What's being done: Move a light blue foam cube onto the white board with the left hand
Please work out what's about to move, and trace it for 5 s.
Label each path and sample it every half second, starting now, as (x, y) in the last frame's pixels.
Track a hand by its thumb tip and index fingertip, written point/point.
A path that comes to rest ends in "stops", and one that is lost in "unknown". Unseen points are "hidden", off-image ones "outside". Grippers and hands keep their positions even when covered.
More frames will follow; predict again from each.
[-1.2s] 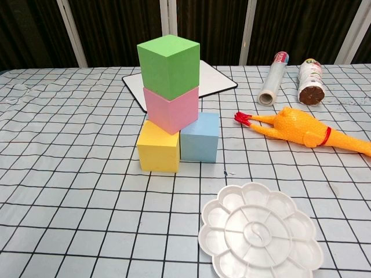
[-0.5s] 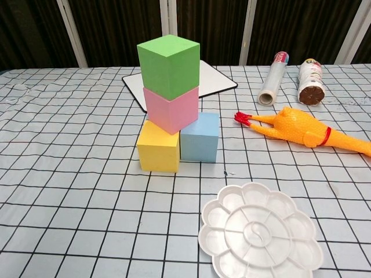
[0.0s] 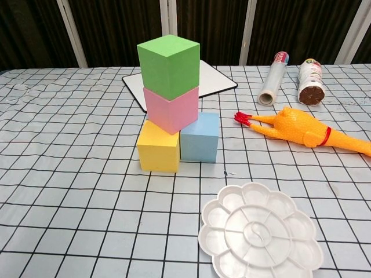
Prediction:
green foam cube: (169, 67) (169, 67) (169, 67) (186, 65) (225, 70) (237, 145) (233, 193) stops
pink foam cube: (172, 104) (172, 104) (172, 104) (185, 103) (211, 98) (218, 122) (202, 144) (190, 148) stops
yellow foam cube: (159, 146) (159, 146) (159, 146) (170, 145) (176, 145) (172, 143) (136, 107) (92, 79) (84, 100) (97, 118) (97, 118)
light blue foam cube: (199, 137) (199, 137) (199, 137) (210, 137) (226, 136) (235, 135) stops
light blue foam cube: hidden hidden hidden hidden (200, 116) (201, 115) (192, 114) (183, 113) stops
five-fingered robot hand: outside (0, 152)/(18, 86) (60, 168)/(95, 107) (120, 171)/(150, 116) (153, 170)/(180, 110) (163, 160)/(186, 107) (129, 122)/(155, 76) (85, 95)/(112, 51) (78, 118)/(100, 73) (106, 130)/(127, 79) (149, 105)/(170, 45)

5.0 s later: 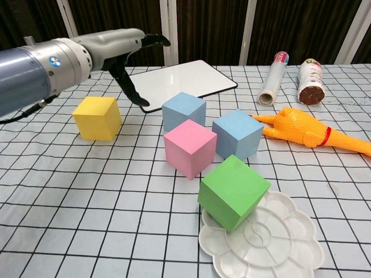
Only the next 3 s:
pink foam cube: (190, 148) (190, 148) (194, 149) (198, 149) stops
light blue foam cube: (184, 114) (184, 114) (185, 103) (178, 87) (167, 77) (170, 76) (170, 76)
five-fingered robot hand: (149, 105)/(170, 45) (169, 126)/(196, 75) (185, 121)/(208, 79) (180, 104)/(201, 63) (167, 92)/(191, 37) (178, 90)/(201, 27) outside

